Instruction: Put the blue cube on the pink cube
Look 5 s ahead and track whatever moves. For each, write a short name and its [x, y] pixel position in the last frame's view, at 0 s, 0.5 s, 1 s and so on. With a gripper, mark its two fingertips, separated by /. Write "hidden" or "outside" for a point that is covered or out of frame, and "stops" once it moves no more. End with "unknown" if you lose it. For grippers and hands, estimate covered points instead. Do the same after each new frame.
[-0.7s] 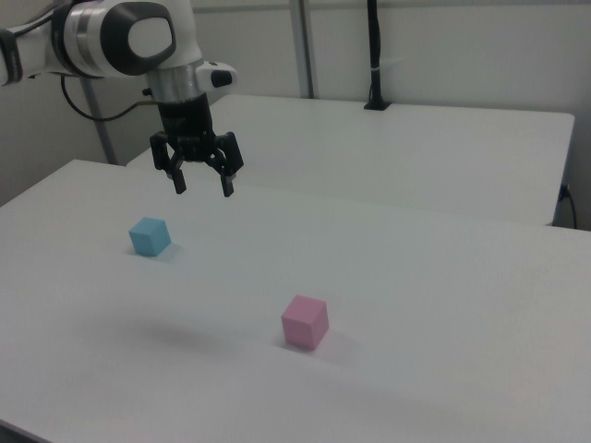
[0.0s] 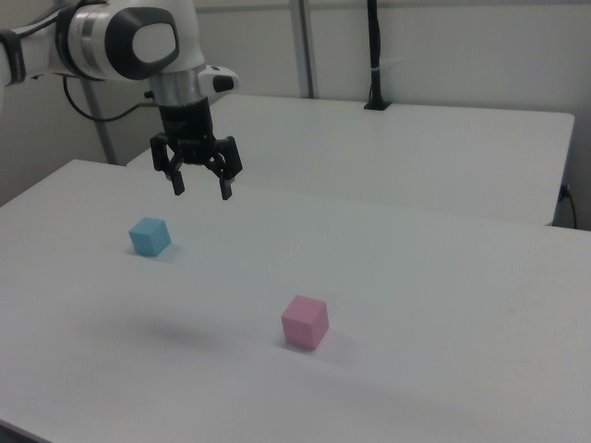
blue cube: [150, 237] [150, 237] [150, 237] [150, 237] [155, 236] [193, 231] [231, 226] [266, 236] [293, 276] [299, 289] [298, 293]
gripper: [227, 198]/[184, 194] [207, 198]/[170, 192] [170, 206]/[137, 202] [151, 221]/[121, 217] [164, 237]/[135, 234] [160, 212]/[142, 210] [211, 194]/[189, 194] [293, 236]/[267, 236] [315, 280]/[288, 278] [313, 288]/[287, 285] [322, 285]/[279, 278]

